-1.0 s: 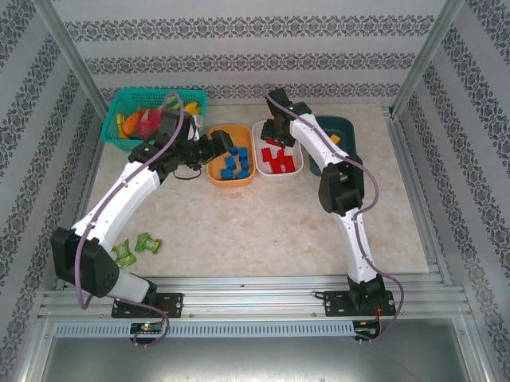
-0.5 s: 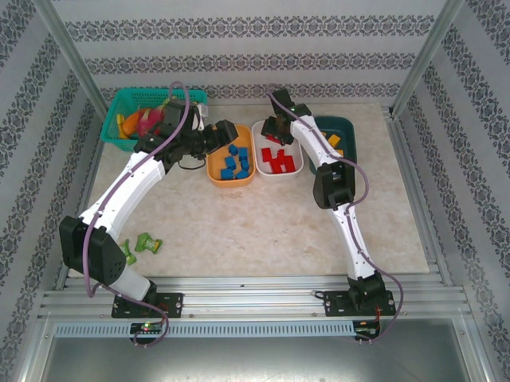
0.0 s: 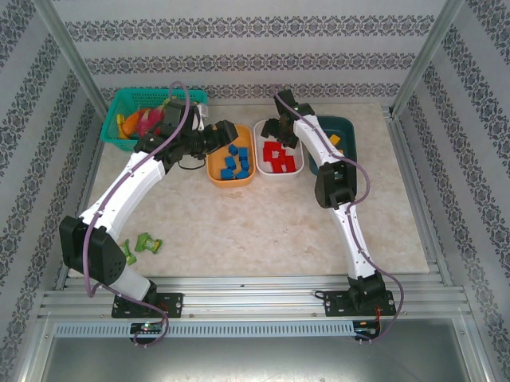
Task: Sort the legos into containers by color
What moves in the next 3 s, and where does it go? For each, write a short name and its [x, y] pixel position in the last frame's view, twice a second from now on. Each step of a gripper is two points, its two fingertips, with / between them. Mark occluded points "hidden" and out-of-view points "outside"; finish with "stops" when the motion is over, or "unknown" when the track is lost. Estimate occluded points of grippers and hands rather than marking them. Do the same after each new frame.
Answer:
robot's left gripper: [218, 146]/[236, 135] [204, 146]/[225, 136] [186, 181]/[211, 172] [135, 196]/[168, 188] [144, 202]/[173, 202] [148, 181]/[175, 179] [149, 181]/[176, 180]
robot's right gripper: [268, 136]/[286, 143] [278, 102]/[303, 110] [322, 182]/[352, 187] [349, 194]/[382, 200] [349, 198]/[378, 203] [350, 179]/[378, 185] [339, 175]/[366, 179]

